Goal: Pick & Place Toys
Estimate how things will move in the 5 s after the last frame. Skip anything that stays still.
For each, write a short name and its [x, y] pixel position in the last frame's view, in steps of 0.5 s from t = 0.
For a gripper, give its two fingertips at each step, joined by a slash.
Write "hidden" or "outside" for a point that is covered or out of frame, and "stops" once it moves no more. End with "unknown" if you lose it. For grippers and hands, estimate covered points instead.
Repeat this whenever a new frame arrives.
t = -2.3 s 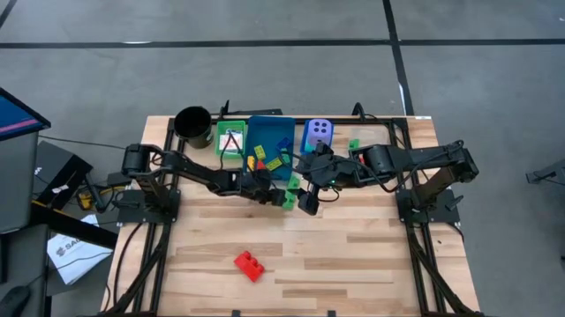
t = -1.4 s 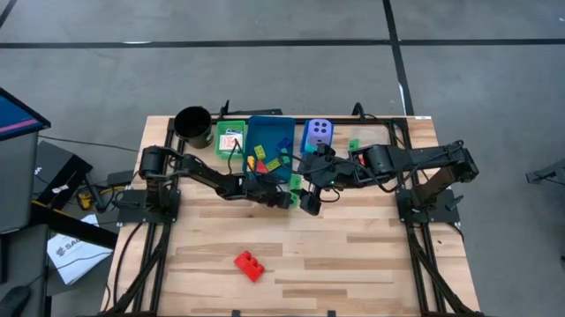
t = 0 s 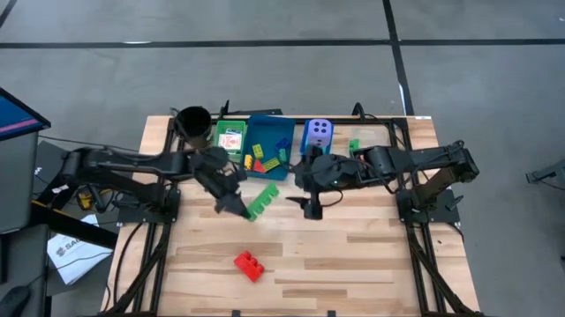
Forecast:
long green toy brick: [262, 203] [261, 195] [260, 197] [265, 202] [264, 205] [261, 206] [261, 207] [262, 209] [265, 210] [266, 204] [294, 190]
robot's left gripper: [250, 218]/[250, 218] [246, 216]/[246, 216] [244, 215]/[244, 215] [249, 218]/[249, 218] [246, 220]/[246, 220] [243, 221]/[243, 221] [244, 221]/[244, 221] [243, 222]/[243, 222] [247, 218]/[246, 218] [250, 212]/[243, 211] [254, 185]/[248, 182]
robot's right gripper: [287, 197]/[289, 173] [284, 201]/[282, 176] [280, 199]/[279, 173] [277, 199]/[277, 173] [276, 212]/[272, 185] [275, 212]/[271, 186] [269, 213]/[265, 188] [263, 213]/[259, 197] [264, 212]/[261, 199] [264, 210]/[262, 198] [288, 195]/[289, 183]

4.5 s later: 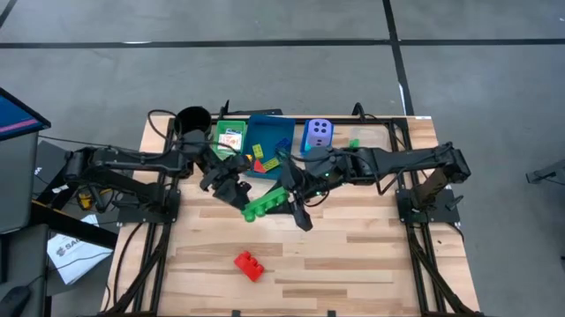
long green toy brick: [266, 204] [294, 190] [337, 161] [363, 152] [372, 164] [375, 169] stops
robot's left gripper: [250, 212]/[243, 211] [254, 185]/[248, 182] [265, 149]/[263, 147] [267, 158]/[266, 156] [269, 155]/[268, 154] [270, 148]/[270, 147] [271, 170]/[270, 174] [251, 212]/[249, 223] [242, 231]/[234, 250] [242, 250]/[231, 269] [255, 259]/[241, 276]
robot's right gripper: [264, 210]/[262, 198] [288, 195]/[289, 183] [340, 166]/[345, 155] [377, 137]/[386, 131] [376, 149]/[387, 147] [372, 151]/[379, 149] [322, 179]/[326, 171] [291, 225]/[294, 216] [267, 230]/[271, 218] [274, 229]/[280, 215] [281, 232]/[290, 221]

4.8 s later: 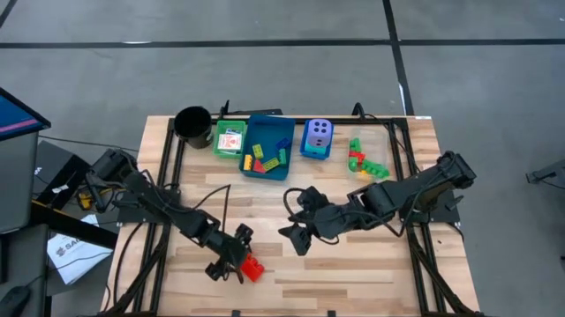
large red toy brick: [249, 266] [249, 267] [249, 267] [249, 268] [250, 263] [250, 246] [246, 187] [231, 153] [221, 124] [229, 113] [230, 110]
robot's left gripper: [250, 254]/[237, 272] [258, 262]/[244, 280] [259, 265]/[245, 282] [259, 267]/[246, 285] [258, 269]/[248, 282] [264, 245]/[257, 260] [253, 173]/[253, 186] [225, 128]/[220, 132] [223, 105]/[215, 107] [231, 99]/[223, 98] [230, 97]/[222, 96]
robot's right gripper: [279, 230]/[288, 218] [282, 230]/[292, 219] [282, 231]/[292, 219] [282, 231]/[291, 220] [281, 231]/[290, 220] [278, 231]/[287, 220] [274, 220]/[282, 206] [269, 185]/[278, 167] [268, 161]/[280, 143] [255, 148]/[269, 131] [249, 149]/[262, 132]

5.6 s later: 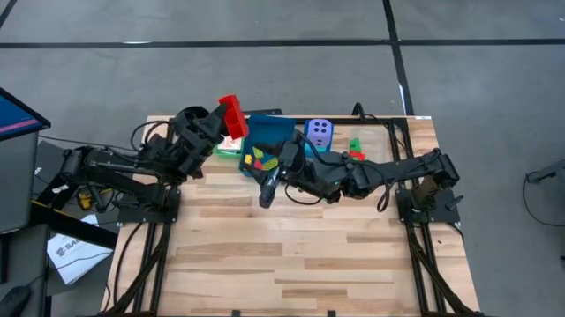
large red toy brick: [234, 117] [242, 125] [250, 132] [252, 134] [254, 135] [257, 139] [260, 144] [260, 146] [303, 144] [354, 142] [384, 138]
robot's left gripper: [235, 102]/[225, 103] [244, 110]/[239, 114] [251, 116]/[251, 122] [252, 116]/[251, 122] [253, 118]/[251, 124] [257, 123]/[256, 129] [262, 128]/[260, 135] [258, 125]/[253, 134] [221, 110]/[226, 121] [208, 118]/[212, 128] [220, 131]/[221, 143]
robot's right gripper: [241, 160]/[252, 143] [262, 157]/[275, 144] [263, 153]/[276, 142] [256, 153]/[269, 143] [257, 149]/[270, 140] [259, 150]/[272, 141] [261, 151]/[269, 146] [263, 155]/[263, 155] [303, 155]/[303, 155] [352, 152]/[352, 152] [387, 151]/[388, 151]

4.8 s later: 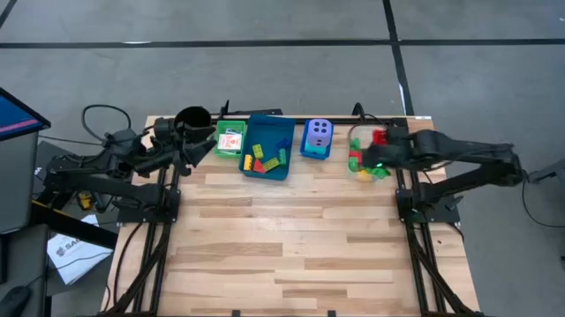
large red toy brick: [380, 142] [380, 139] [363, 140] [358, 142] stops
robot's left gripper: [216, 129]/[217, 141] [230, 139]/[230, 148] [236, 157]/[233, 166] [236, 160]/[232, 169] [226, 168]/[226, 181] [229, 200]/[231, 211] [233, 209]/[230, 217] stops
robot's right gripper: [379, 154]/[379, 154] [383, 149]/[383, 149] [375, 144]/[378, 144] [363, 148]/[376, 145] [357, 180]/[361, 170] [359, 222]/[362, 213] stops

